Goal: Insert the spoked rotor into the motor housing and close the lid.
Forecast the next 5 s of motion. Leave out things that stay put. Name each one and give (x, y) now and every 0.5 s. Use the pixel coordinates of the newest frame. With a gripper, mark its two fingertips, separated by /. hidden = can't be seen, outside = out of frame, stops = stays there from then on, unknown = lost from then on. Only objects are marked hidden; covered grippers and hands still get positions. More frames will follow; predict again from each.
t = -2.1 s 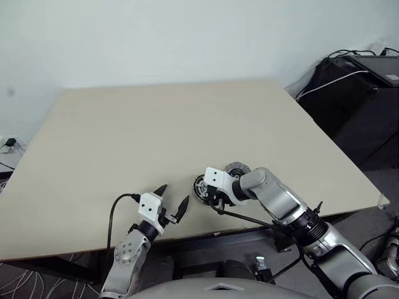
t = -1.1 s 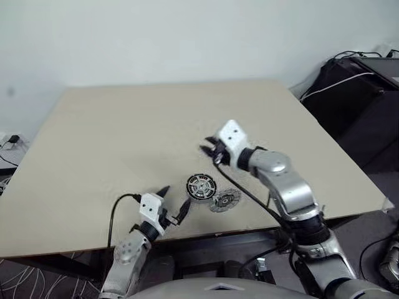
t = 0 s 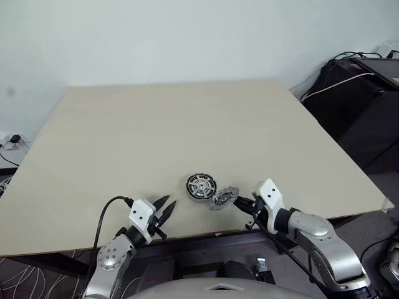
round grey lid: (224, 198) (222, 195) (215, 186) (211, 184) (212, 186) (213, 185) (210, 183) (205, 182) (203, 183) stops
right gripper: (233, 201)/(236, 197) (219, 207)/(221, 204) (209, 193)/(211, 190) (198, 195)/(200, 192) (205, 205)/(207, 203) (220, 196)/(222, 193) (213, 187)/(215, 185) (201, 185)/(203, 183) (199, 184)/(202, 181) (196, 183)/(204, 178) (193, 181)/(206, 173)

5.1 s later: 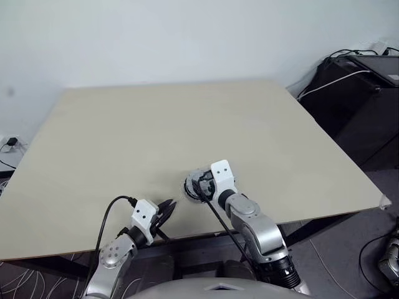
left gripper: (173, 199)/(176, 202) (172, 200)/(175, 202) (171, 200)/(175, 202) (171, 200)/(175, 202) (171, 199)/(175, 202) (172, 198)/(175, 201) (173, 198)/(176, 201) (173, 198)/(177, 201) (173, 198)/(177, 201) (174, 197)/(177, 199) (171, 188)/(175, 190)
right gripper: (192, 181)/(207, 173) (192, 181)/(205, 173) (190, 184)/(203, 175) (189, 186)/(201, 177) (189, 187)/(200, 179) (188, 189)/(201, 179) (188, 189)/(202, 178) (190, 189)/(202, 178) (192, 190)/(203, 179) (192, 191)/(201, 181) (193, 192)/(199, 183)

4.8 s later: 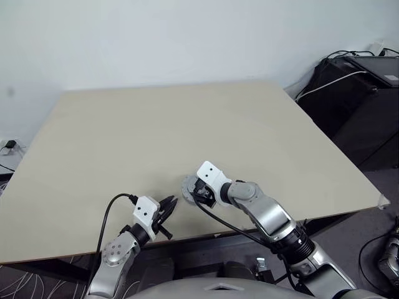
left gripper: (174, 196)/(178, 198) (170, 177)/(174, 180) (182, 169)/(185, 171) (188, 178)/(190, 179) (188, 178)/(190, 180) (191, 177)/(193, 179) (190, 176)/(192, 178) (190, 180)/(192, 182) (192, 181)/(194, 183) stops
right gripper: (193, 192)/(199, 183) (193, 193)/(200, 183) (193, 193)/(200, 183) (193, 193)/(200, 183) (192, 193)/(200, 183) (191, 193)/(200, 183) (191, 193)/(200, 183) (193, 194)/(203, 183) (196, 193)/(210, 181) (203, 192)/(220, 183) (213, 189)/(218, 192)

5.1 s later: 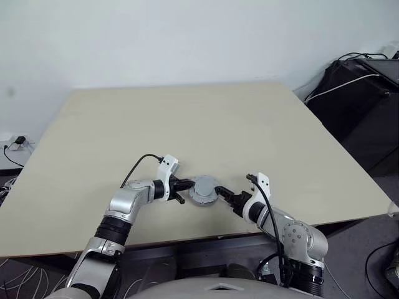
grey motor housing: (204, 191) (204, 191) (202, 191) (197, 191) (196, 190) (195, 190) (195, 188) (198, 187) (202, 187) stops
round grey lid: (204, 189) (204, 189) (202, 189) (197, 189) (196, 188) (195, 187) (195, 186) (198, 185) (202, 185) stops
left gripper: (193, 181)/(195, 183) (193, 181)/(195, 183) (191, 181)/(192, 183) (187, 180)/(189, 182) (186, 179)/(187, 182) (184, 179)/(186, 182) (184, 179)/(185, 181) (186, 179)/(188, 181) (190, 179)/(192, 181) (190, 176)/(192, 177) (185, 169)/(188, 171)
right gripper: (215, 188)/(218, 194) (209, 189)/(213, 196) (204, 183)/(213, 197) (198, 185)/(208, 200) (197, 185)/(206, 199) (196, 187)/(205, 199) (196, 185)/(204, 196) (198, 182)/(210, 188) (200, 178)/(217, 178) (196, 181)/(214, 178) (191, 187)/(208, 183)

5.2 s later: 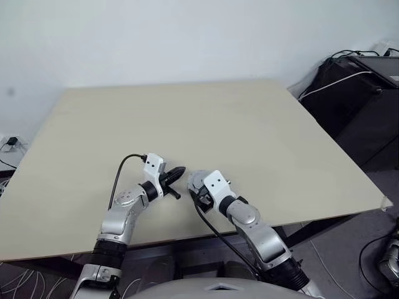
left gripper: (183, 166)/(186, 168) (180, 167)/(182, 169) (178, 169)/(181, 170) (178, 169)/(181, 170) (177, 169)/(180, 170) (177, 169)/(179, 171) (178, 172)/(180, 174) (185, 177)/(186, 179) (191, 179)/(193, 181) stops
right gripper: (190, 190)/(206, 186) (191, 187)/(206, 183) (192, 185)/(206, 182) (193, 186)/(206, 181) (193, 186)/(206, 179) (193, 188)/(207, 179) (193, 188)/(205, 180) (193, 188)/(204, 181) (193, 188)/(205, 181) (195, 190)/(209, 182) (202, 192)/(218, 189)

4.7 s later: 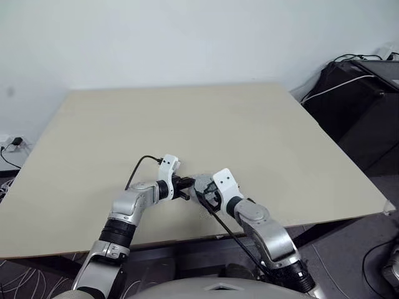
grey motor housing: (204, 189) (204, 189) (205, 186) (206, 185) (202, 186) (200, 184) (200, 184) (199, 184) (201, 181) (201, 170) (191, 170)
round grey lid: (204, 188) (204, 187) (205, 184) (206, 183) (202, 184) (200, 182) (200, 181) (199, 182) (201, 178) (201, 167) (191, 167)
left gripper: (193, 179)/(195, 181) (194, 179)/(196, 181) (194, 179)/(196, 181) (194, 178)/(196, 180) (191, 178)/(193, 179) (188, 176)/(190, 178) (188, 176)/(189, 178) (187, 177)/(188, 179) (182, 165)/(184, 166) (168, 176)/(170, 179) (171, 173)/(173, 181)
right gripper: (196, 191)/(211, 183) (206, 193)/(222, 194) (209, 187)/(216, 194) (207, 183)/(215, 194) (204, 179)/(213, 193) (199, 177)/(209, 193) (199, 180)/(208, 193) (199, 182)/(208, 194) (203, 179)/(209, 192) (203, 167)/(209, 182) (194, 167)/(201, 182)

